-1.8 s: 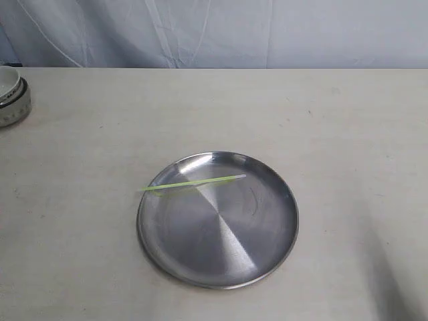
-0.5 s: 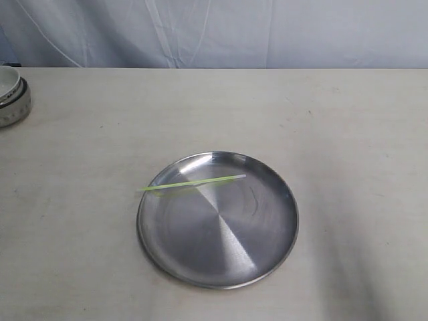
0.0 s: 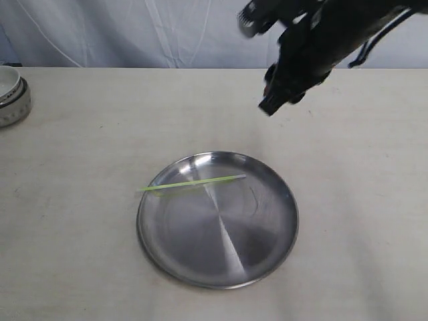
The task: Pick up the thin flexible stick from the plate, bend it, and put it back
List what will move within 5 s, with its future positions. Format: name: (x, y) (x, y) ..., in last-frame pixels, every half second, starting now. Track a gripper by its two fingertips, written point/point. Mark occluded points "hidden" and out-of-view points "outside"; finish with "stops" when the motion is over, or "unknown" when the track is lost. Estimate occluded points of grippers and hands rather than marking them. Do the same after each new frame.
robot's right gripper: (269, 99)/(285, 77) (224, 200)/(226, 171) (218, 193)/(219, 167) (215, 187)/(219, 161) (206, 190)/(211, 164) (187, 176)/(193, 160) (187, 176)/(193, 144) (203, 180)/(204, 148) (201, 165)/(203, 148) (214, 171)/(215, 155) (221, 182)/(221, 159)

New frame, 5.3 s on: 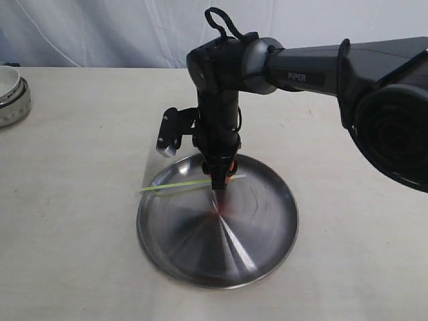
thin yellow-green glow stick: (191, 183) (192, 180) (192, 177) (185, 162) (174, 144) (161, 125) (149, 109) (144, 105) (133, 110) (124, 115) (124, 114)
robot's left gripper: outside outside outside outside outside outside (17, 120)/(25, 102) (69, 93)/(77, 61) (83, 97)/(93, 68) (88, 71)/(88, 70) (89, 70)/(89, 69)
robot's right gripper: (221, 185)/(221, 162) (223, 190)/(223, 171) (223, 182)/(223, 180) (213, 172)/(213, 169) (205, 154)/(205, 152) (206, 155)/(206, 153) (191, 128)/(191, 126) (189, 129)/(189, 126) (175, 135)/(175, 132) (166, 139)/(167, 137) (165, 138)/(166, 136)

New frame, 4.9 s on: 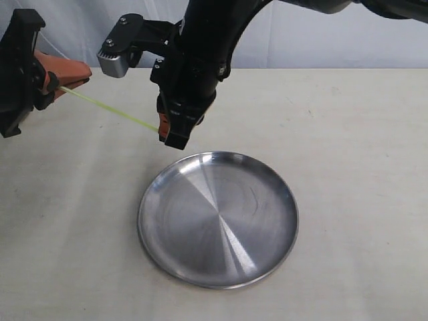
thin yellow-green glow stick: (124, 114) (124, 112) (122, 108) (122, 108) (124, 101) (125, 94) (126, 90) (156, 72) (194, 100) (177, 96) (172, 91)
robot's left gripper: (88, 71)/(88, 69) (92, 78)/(98, 61) (89, 71)/(89, 70) (87, 71)/(88, 70) (88, 71)/(89, 70) (88, 70)/(89, 68) (87, 69)/(87, 68) (128, 69)/(129, 68) (169, 99)/(170, 97) (154, 96)/(155, 95) (149, 95)/(150, 93)
robot's right gripper: (165, 139)/(165, 136) (162, 135)/(163, 132) (160, 132)/(160, 130) (159, 141)/(171, 113) (156, 140)/(169, 112) (155, 123)/(156, 122) (153, 119)/(154, 118) (183, 98)/(184, 97) (215, 127)/(217, 126) (199, 108)/(200, 108) (193, 104)/(195, 104)

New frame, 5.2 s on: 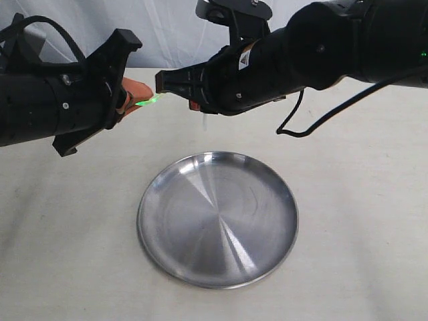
thin yellow-green glow stick: (171, 90) (172, 90) (173, 90) (174, 90) (184, 97) (196, 95) (209, 90) (223, 121) (225, 168) (225, 197) (223, 214)
robot's left gripper: (150, 95)/(151, 94) (150, 95)/(151, 94) (153, 96)/(153, 94) (158, 99)/(159, 98) (160, 100)/(162, 98) (161, 114)/(184, 81) (147, 100)/(174, 71) (90, 75)/(114, 43) (87, 72)/(112, 43) (102, 76)/(125, 54) (47, 67)/(47, 67)
robot's right gripper: (191, 102)/(193, 102) (188, 94)/(189, 94) (191, 103)/(193, 104) (190, 97)/(192, 97) (199, 109)/(201, 109) (210, 108)/(212, 108) (223, 130)/(225, 130) (246, 161)/(247, 161) (251, 210)/(252, 209) (240, 228)/(266, 213) (271, 125)/(271, 125)

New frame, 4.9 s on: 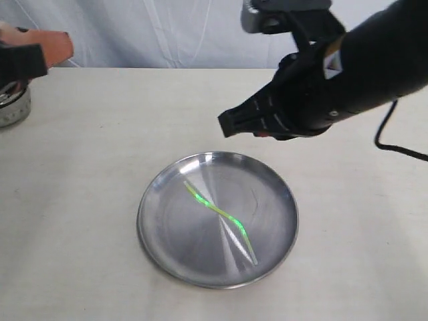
robot's left gripper: (68, 41)/(69, 41) (48, 129)/(48, 129) (48, 129)/(48, 129) (48, 129)/(48, 129) (48, 129)/(48, 129) (48, 129)/(48, 129) (48, 129)/(48, 129) outside outside outside outside
robot's right gripper: (255, 128)/(256, 128) (299, 106)/(300, 106) (427, 61)/(427, 61) outside outside outside stops

